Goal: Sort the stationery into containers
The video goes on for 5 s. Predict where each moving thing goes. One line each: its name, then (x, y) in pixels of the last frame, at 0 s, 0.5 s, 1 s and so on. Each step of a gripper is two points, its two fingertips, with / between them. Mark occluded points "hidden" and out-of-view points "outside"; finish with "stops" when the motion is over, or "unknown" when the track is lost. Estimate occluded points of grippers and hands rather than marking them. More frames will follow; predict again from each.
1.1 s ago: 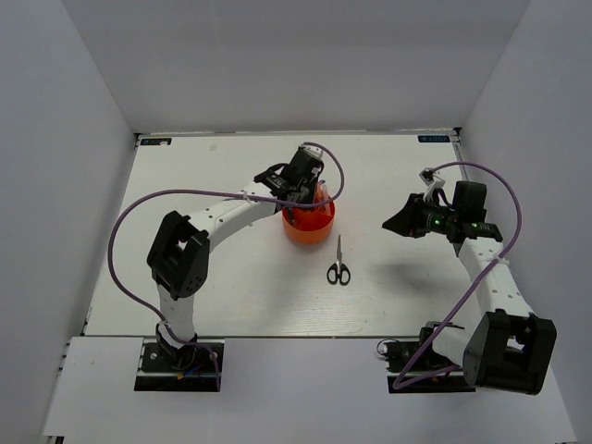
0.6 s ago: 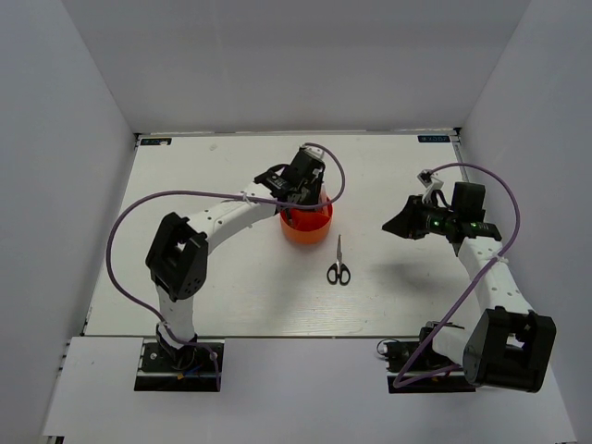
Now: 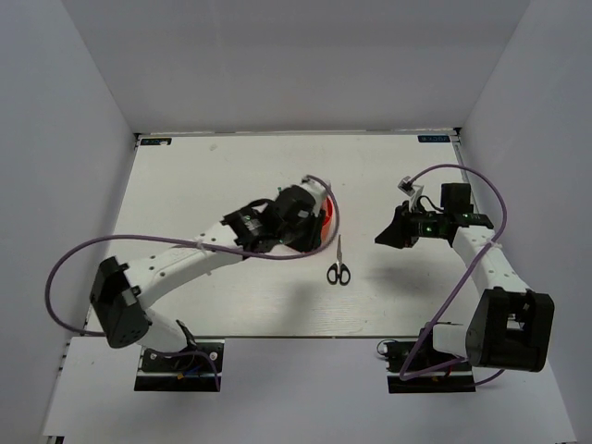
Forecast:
black-handled scissors: (339, 263) (339, 263) (339, 263) (338, 263) (335, 266) (325, 270) (306, 242) hidden hidden hidden (291, 220)
robot's left gripper: (311, 239)/(320, 243) (322, 273)/(331, 278) (326, 272)/(335, 276) (322, 270)/(330, 273) (326, 273)/(326, 273) (312, 284)/(312, 284) (296, 245)/(296, 245) (272, 211)/(272, 211) (282, 199)/(282, 199) (282, 206)/(282, 206) (282, 206)/(282, 206)
robot's right gripper: (375, 239)/(378, 236) (381, 236)/(386, 233) (381, 236)/(386, 233) (382, 236)/(387, 233) (384, 235)/(389, 232) (387, 232)/(393, 229) (387, 234)/(394, 230) (386, 234)/(394, 229) (387, 233)/(395, 228) (392, 231)/(400, 227) (394, 229)/(403, 226)

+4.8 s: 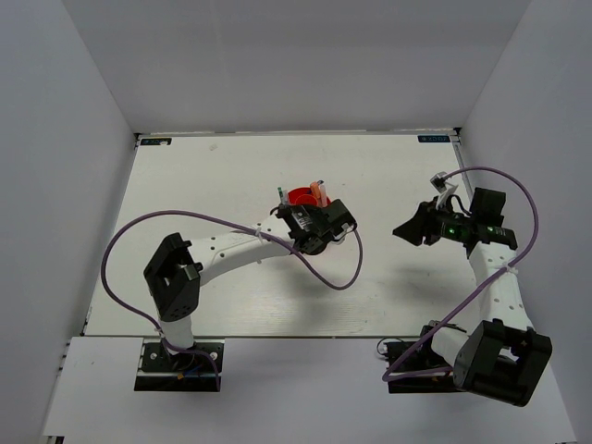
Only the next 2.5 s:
robot's left gripper: (282, 207)/(282, 207) (287, 202)/(287, 202) (288, 203)/(288, 203) (296, 207)/(296, 207) (306, 201)/(297, 211) (314, 185)/(308, 211)
robot's right gripper: (394, 230)/(402, 226) (396, 229)/(404, 225) (398, 228)/(406, 224) (401, 227)/(408, 223) (402, 227)/(409, 224) (401, 228)/(416, 223)

